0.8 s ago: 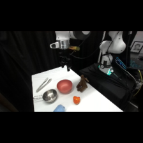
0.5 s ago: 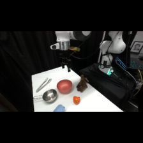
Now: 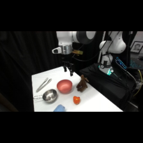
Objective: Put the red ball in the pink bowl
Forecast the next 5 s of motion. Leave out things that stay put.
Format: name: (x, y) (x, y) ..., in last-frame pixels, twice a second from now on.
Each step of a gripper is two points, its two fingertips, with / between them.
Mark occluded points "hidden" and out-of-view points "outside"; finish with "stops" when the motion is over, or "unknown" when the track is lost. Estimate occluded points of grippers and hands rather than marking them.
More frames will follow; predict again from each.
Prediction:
red-orange spotted ball: (77, 100) (77, 100) (77, 100) (77, 100) (77, 100) (77, 100) (76, 100) (75, 97) (74, 94) (73, 91) (69, 84)
black robot gripper: (66, 71)/(71, 76) (68, 78)/(73, 84) (70, 84)/(75, 91) (71, 89)/(76, 97) (72, 93)/(77, 101) (74, 96)/(78, 102) (74, 98)/(76, 101) (74, 95)/(75, 98) (73, 92)/(74, 95) (72, 89)/(73, 92) (68, 82)/(69, 85)

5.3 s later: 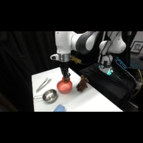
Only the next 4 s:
red-orange spotted ball: (66, 80) (64, 76) (63, 76) (63, 78) (64, 81) (64, 83) (64, 85) (64, 85) (65, 86)
black robot gripper: (65, 78)/(66, 81) (63, 75)/(64, 77) (63, 74)/(64, 77) (63, 77)/(64, 79) (63, 80)/(64, 82) (63, 82)/(65, 84) (63, 80)/(64, 83) (62, 76)/(64, 79) (61, 71)/(64, 75)

